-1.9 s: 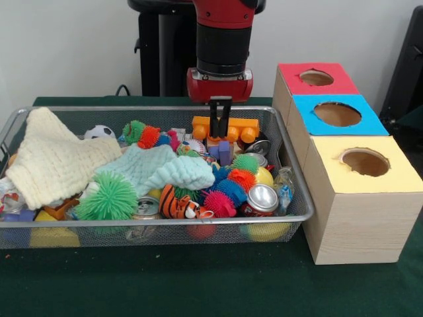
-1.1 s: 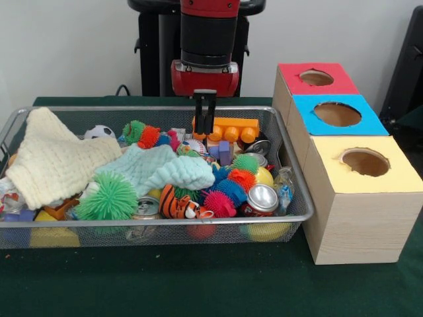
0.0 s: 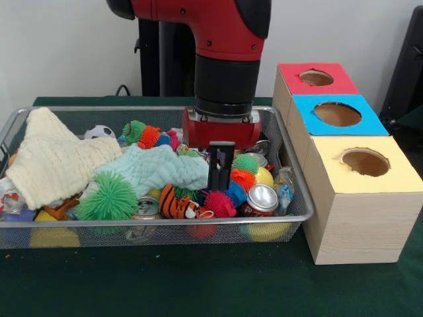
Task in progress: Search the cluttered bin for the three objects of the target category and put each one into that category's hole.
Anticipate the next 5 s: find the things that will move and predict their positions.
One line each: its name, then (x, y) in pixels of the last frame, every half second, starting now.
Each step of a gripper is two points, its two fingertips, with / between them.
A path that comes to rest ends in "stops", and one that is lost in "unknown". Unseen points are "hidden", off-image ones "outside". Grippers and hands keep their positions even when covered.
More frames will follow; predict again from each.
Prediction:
gripper: (215, 190)/(215, 190) (219, 212)/(211, 212) (228, 214)/(199, 214) (256, 205)/(227, 203) (284, 197)/(256, 196) (281, 202)/(253, 200) (261, 210)/(234, 206) (253, 216)/(226, 212) (260, 187)/(232, 182) (272, 149)/(246, 145) (270, 150)/(244, 146)

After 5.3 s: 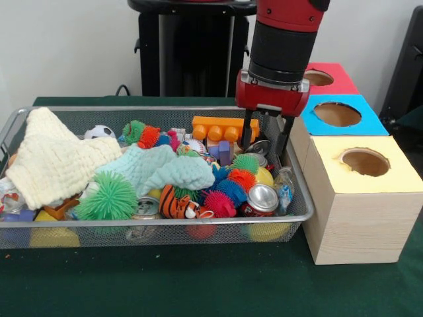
red soda can: (258, 204) (258, 204) (258, 204) (258, 205) (255, 207) (254, 207) (254, 207) (255, 208) (255, 206) (263, 199) (265, 197)
multicolored spiky rubber caterpillar: (233, 187) (233, 187) (233, 187) (232, 187) (230, 186) (230, 186) (230, 186) (231, 185) (231, 184) (237, 192) (239, 195)
gripper: (272, 154)/(246, 150) (285, 166)/(259, 163) (294, 180)/(268, 178) (289, 190)/(263, 187) (283, 205)/(258, 201) (283, 204)/(258, 200) (282, 205)/(257, 201) (270, 206)/(270, 206) (267, 205)/(267, 205) (281, 173)/(281, 173) (294, 164)/(294, 164)

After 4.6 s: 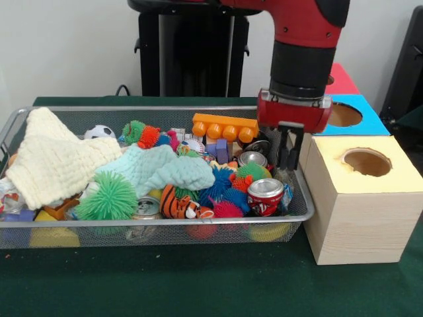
gripper: (284, 169)/(284, 169) (293, 164)/(293, 164) (275, 166)/(272, 166) (282, 171)/(255, 167) (293, 172)/(266, 168) (299, 177)/(273, 173) (297, 182)/(272, 178) (296, 181)/(271, 177) (296, 180)/(270, 176) (294, 175)/(268, 172) (254, 171)/(230, 167)

